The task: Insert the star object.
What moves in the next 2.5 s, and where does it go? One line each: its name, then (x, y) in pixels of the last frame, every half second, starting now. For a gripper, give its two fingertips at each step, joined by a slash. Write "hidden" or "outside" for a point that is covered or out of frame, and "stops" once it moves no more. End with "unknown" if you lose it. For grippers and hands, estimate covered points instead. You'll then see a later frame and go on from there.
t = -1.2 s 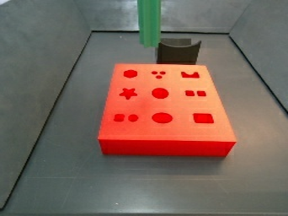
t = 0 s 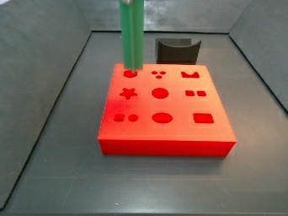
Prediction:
green star-shaped peg: (132, 27) (131, 41) (130, 48) (128, 55) (129, 61) (131, 68)
gripper: outside/(124, 2) (144, 23)/(124, 27) (143, 25)/(123, 30) (141, 38)/(123, 43) (143, 40)/(124, 44) (143, 53)/(126, 57)

